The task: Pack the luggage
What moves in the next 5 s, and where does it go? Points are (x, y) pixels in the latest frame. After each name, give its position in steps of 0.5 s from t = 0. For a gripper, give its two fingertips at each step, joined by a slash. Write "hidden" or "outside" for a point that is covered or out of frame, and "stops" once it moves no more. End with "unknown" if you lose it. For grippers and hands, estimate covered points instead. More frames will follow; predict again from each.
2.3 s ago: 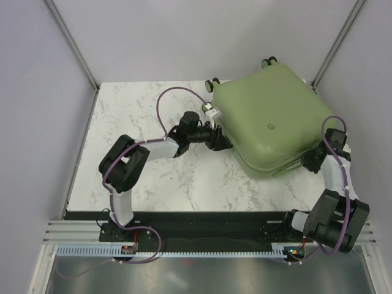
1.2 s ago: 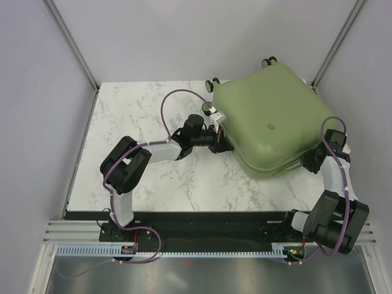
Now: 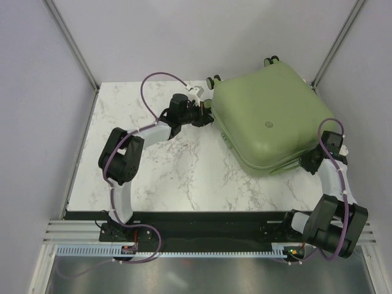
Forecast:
green hard-shell suitcase: (270, 118) (270, 118) (267, 116) (260, 115) (257, 115) (257, 115) (257, 115) (257, 115) (256, 114) stops
robot's left gripper: (212, 119)/(212, 119) (208, 107)/(208, 107) (202, 118)/(202, 118) (195, 142)/(195, 142) (193, 142)/(199, 145) (199, 136)/(207, 140) (202, 135)/(208, 138) (206, 136)/(206, 136) (201, 131)/(201, 131) (196, 127)/(196, 127) (193, 126)/(193, 126)
robot's right gripper: (302, 164)/(302, 164) (302, 164)/(302, 164) (309, 153)/(309, 153) (309, 137)/(309, 137) (308, 137)/(308, 137) (308, 137)/(308, 137) (308, 137)/(308, 137) (308, 137)/(308, 137) (307, 137)/(307, 137) (303, 137)/(303, 137) (303, 137)/(303, 137)

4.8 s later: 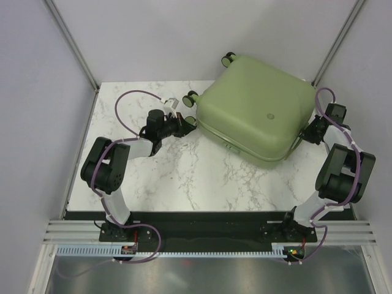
green hard-shell suitcase: (254, 112) (254, 112) (254, 112) (254, 112) (254, 112) (254, 112) (254, 112) (254, 111) (255, 109) (253, 107) (248, 106)
robot's left gripper: (193, 126)/(193, 126) (193, 125)/(195, 125) (192, 120)/(198, 121) (197, 123)/(201, 126) (199, 126)/(201, 127) (200, 127)/(200, 127) (199, 124)/(199, 124) (196, 121)/(196, 121) (194, 115)/(194, 115) (194, 113)/(194, 113) (184, 118)/(184, 118)
robot's right gripper: (303, 137)/(303, 137) (303, 137)/(303, 137) (303, 137)/(303, 137) (303, 137)/(303, 137) (303, 137)/(303, 137) (303, 137)/(303, 137) (303, 137)/(303, 137) (302, 137)/(302, 137) (301, 138)/(301, 138) (300, 138)/(300, 138) (296, 130)/(297, 130)

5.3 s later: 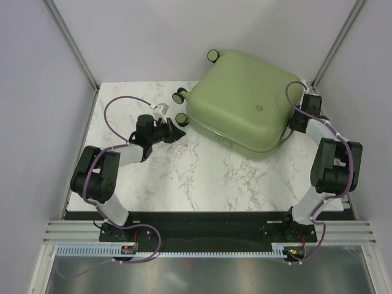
robot's left gripper: (185, 133)/(185, 133) (184, 132)/(191, 133) (183, 117)/(190, 120) (186, 117)/(191, 122) (189, 118)/(189, 119) (188, 117)/(188, 117) (187, 121)/(187, 121) (195, 136)/(195, 136) (191, 133)/(191, 133) (189, 125)/(189, 125) (188, 120)/(188, 120)

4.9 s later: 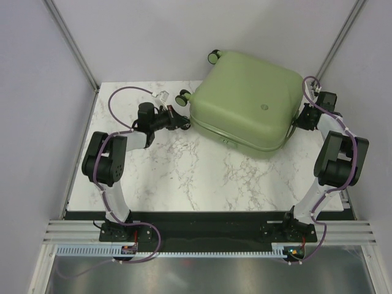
green hard-shell suitcase: (245, 105) (245, 105) (245, 107) (243, 109) (242, 110) (241, 110) (241, 111) (241, 113) (241, 113) (242, 114) (245, 114)
robot's left gripper: (188, 120)/(188, 120) (188, 117)/(188, 117) (186, 121)/(186, 121) (191, 135)/(191, 135) (191, 140)/(191, 140) (191, 142)/(191, 142) (190, 144)/(190, 144) (187, 145)/(187, 145) (186, 144)/(186, 144) (186, 143)/(186, 143) (167, 126)/(167, 126)
robot's right gripper: (296, 125)/(296, 125) (294, 125)/(299, 127) (292, 88)/(306, 91) (197, 89)/(207, 85) (172, 105)/(181, 98) (173, 114)/(179, 106) (175, 114)/(177, 111) (177, 120)/(179, 118) (182, 121)/(184, 119) (183, 121)/(185, 119) (188, 126)/(190, 124)

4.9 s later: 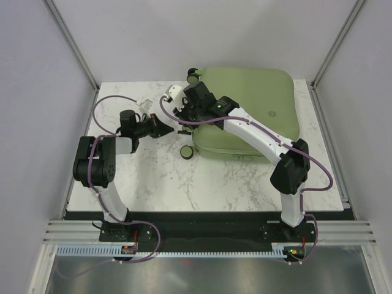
green hard-shell suitcase: (244, 114) (247, 115) (248, 115) (250, 115) (252, 115) stops
robot's left gripper: (174, 129)/(174, 129) (172, 137)/(176, 138) (196, 146)/(200, 152) (202, 150)/(207, 157) (206, 151)/(210, 156) (207, 154)/(212, 160) (207, 153)/(211, 158) (209, 156)/(209, 156) (203, 155)/(203, 155) (204, 156)/(204, 156) (208, 150)/(210, 152)
robot's right gripper: (186, 124)/(187, 121) (190, 127)/(191, 125) (191, 128)/(192, 126) (193, 130)/(195, 128) (196, 132)/(198, 129) stops

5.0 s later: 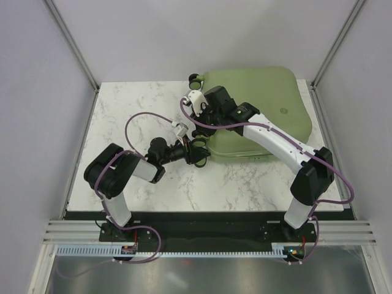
robot's left gripper: (208, 150)/(210, 153) (209, 150)/(211, 154) (211, 151)/(214, 155) (216, 154)/(216, 154) (215, 154)/(215, 154) (205, 147)/(205, 147) (210, 153)/(216, 160) (215, 154)/(222, 162) (219, 155)/(221, 156) (218, 154)/(223, 159) (220, 154)/(220, 155)

